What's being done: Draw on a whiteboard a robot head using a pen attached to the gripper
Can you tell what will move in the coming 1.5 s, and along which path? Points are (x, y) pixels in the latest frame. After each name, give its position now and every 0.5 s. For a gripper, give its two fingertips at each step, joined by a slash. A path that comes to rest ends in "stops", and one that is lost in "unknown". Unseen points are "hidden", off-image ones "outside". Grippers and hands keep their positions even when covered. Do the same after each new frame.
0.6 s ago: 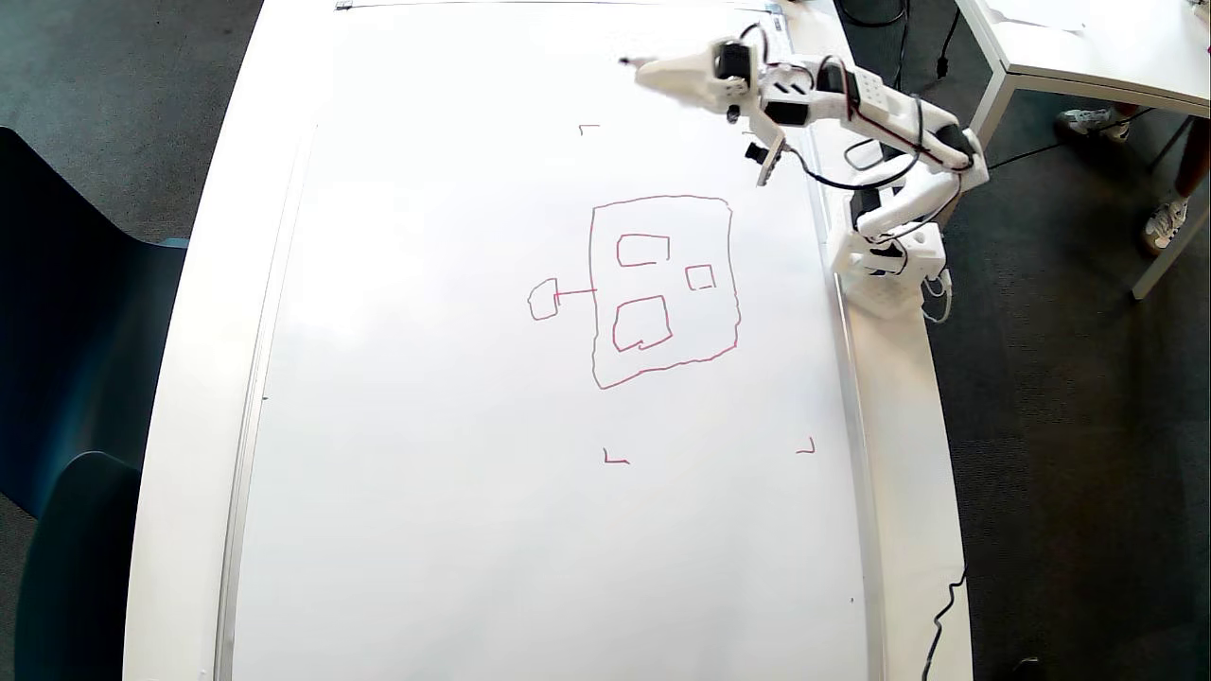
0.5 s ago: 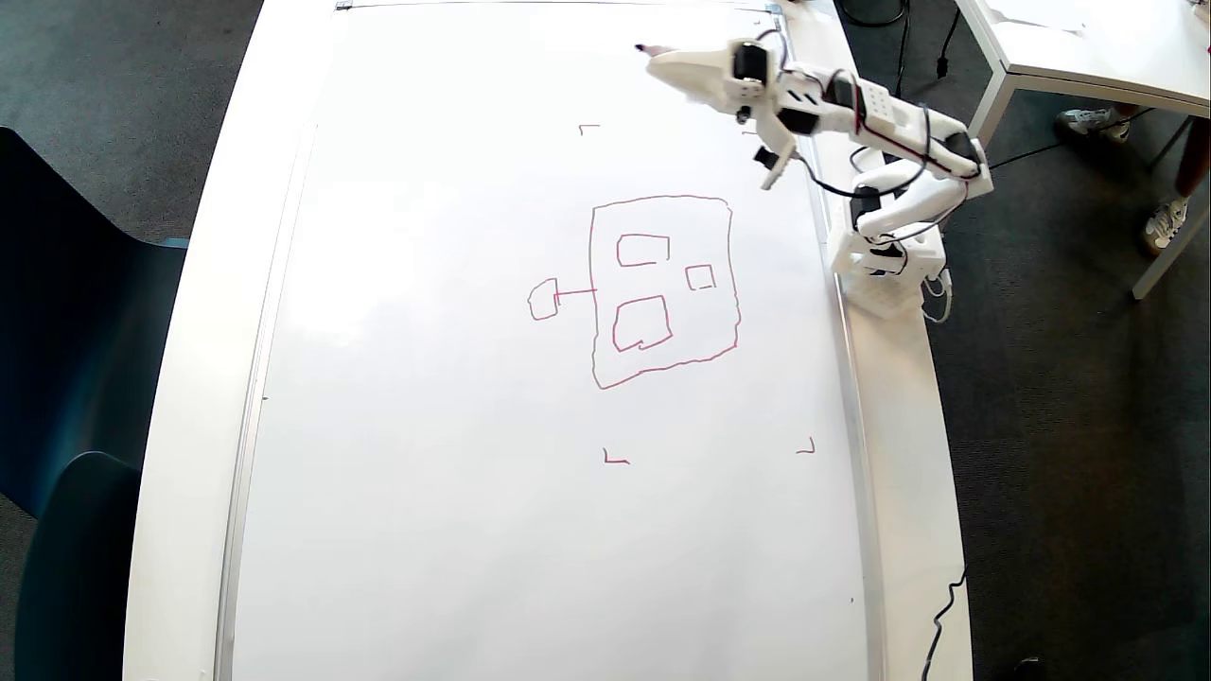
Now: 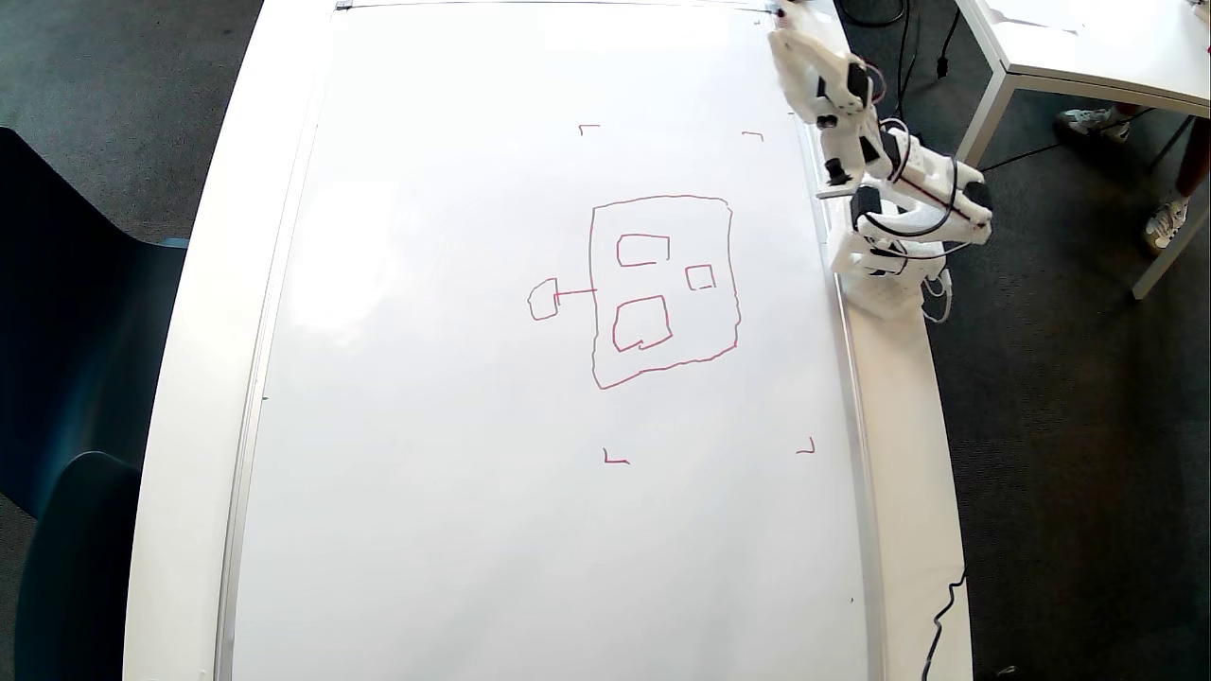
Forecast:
red marker pen: (795, 57) (861, 70) (891, 75) (921, 80)
gripper: (788, 39)/(788, 39) (904, 59)/(904, 59) (978, 82)/(978, 81) (985, 87)/(985, 87)

